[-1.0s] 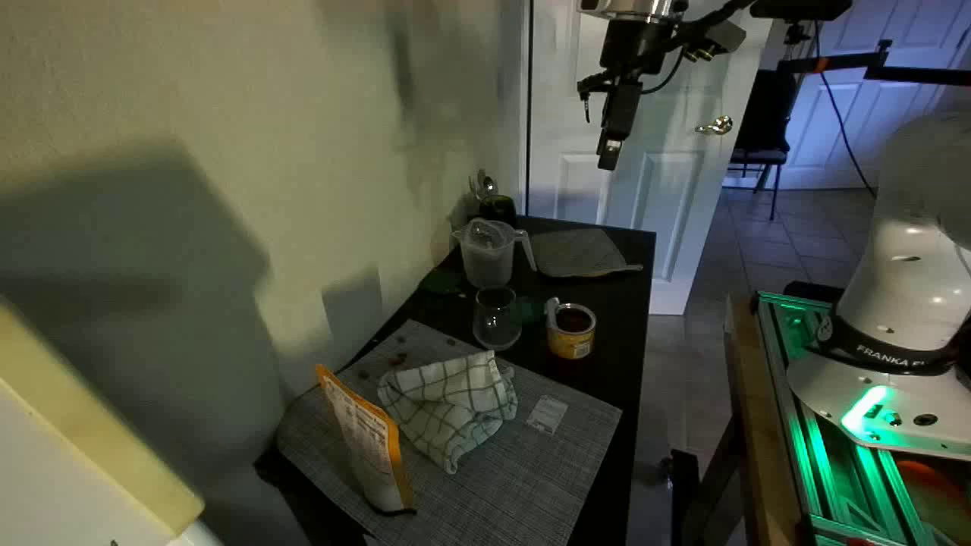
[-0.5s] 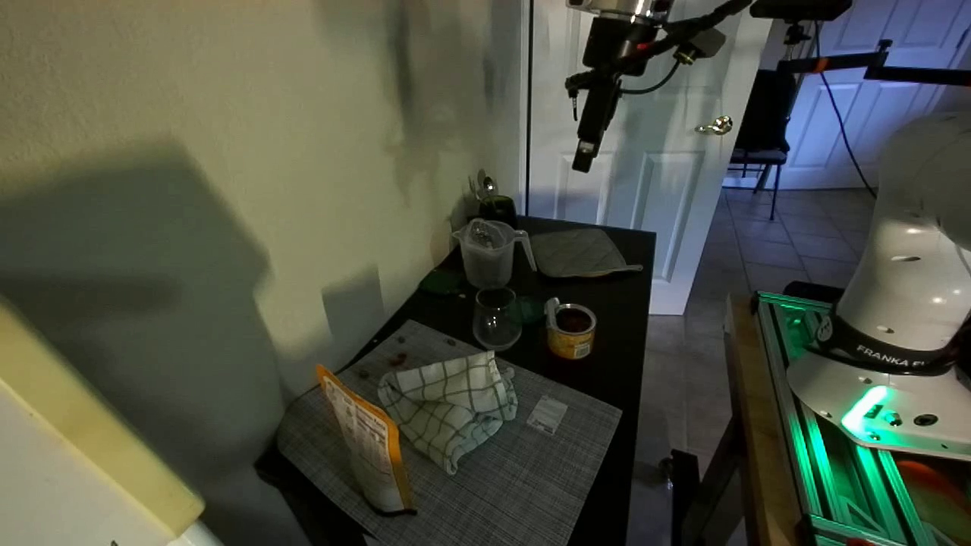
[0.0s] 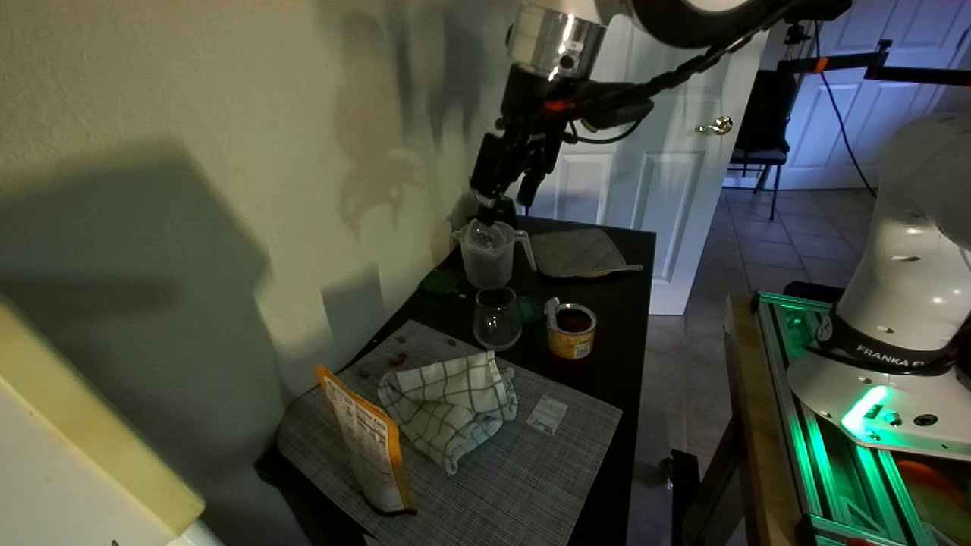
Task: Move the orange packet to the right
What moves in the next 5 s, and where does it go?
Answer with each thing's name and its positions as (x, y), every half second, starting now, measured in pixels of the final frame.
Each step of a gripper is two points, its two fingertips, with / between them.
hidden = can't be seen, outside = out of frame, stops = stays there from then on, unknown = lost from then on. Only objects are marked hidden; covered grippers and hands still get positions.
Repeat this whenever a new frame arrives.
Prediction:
orange and white packet: (369, 441) (369, 441) (369, 441) (369, 441) (369, 441) (373, 438) (374, 389) (396, 308) (456, 231) (474, 171) (526, 97)
gripper: (523, 202)/(489, 220) (485, 246)/(444, 268) (474, 279)/(420, 302) (427, 345)/(364, 385) (392, 375)/(345, 405) (358, 402)/(350, 407) (362, 387)/(360, 388) (387, 250)/(385, 251) (448, 194)/(446, 194) (468, 115)/(467, 115) (541, 51)/(540, 51)

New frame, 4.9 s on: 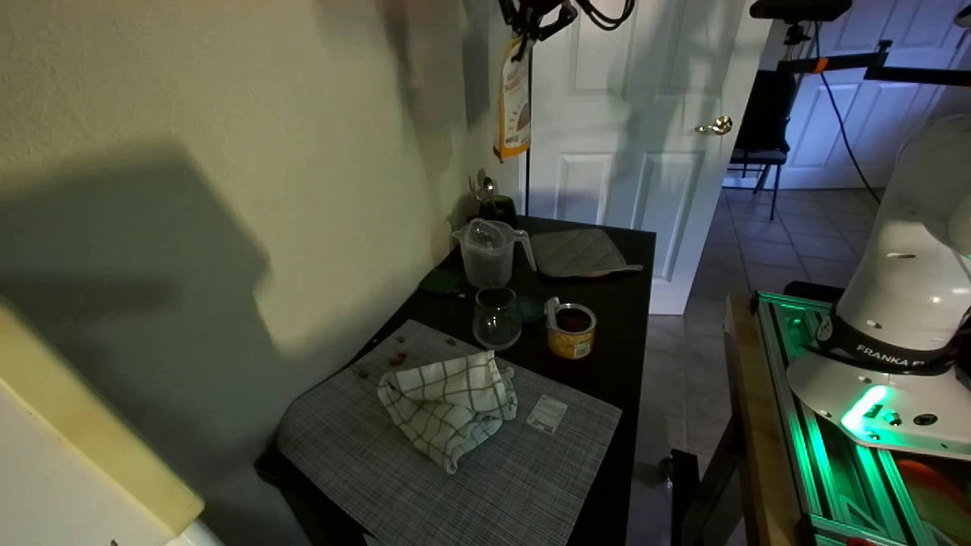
orange and white packet: (513, 99) (564, 94) (582, 98) (596, 104) (569, 131) (559, 139) (544, 153) (534, 166) (531, 177) (531, 185) (533, 190)
gripper: (520, 57)/(519, 57) (573, 59)/(572, 59) (584, 56)/(583, 56) (606, 76)/(605, 76) (577, 110)/(577, 109) (567, 118)/(567, 117) (548, 136)/(548, 136) (540, 147)/(540, 146) (538, 159)/(538, 158) (537, 164)/(537, 164) (537, 167)/(538, 156)

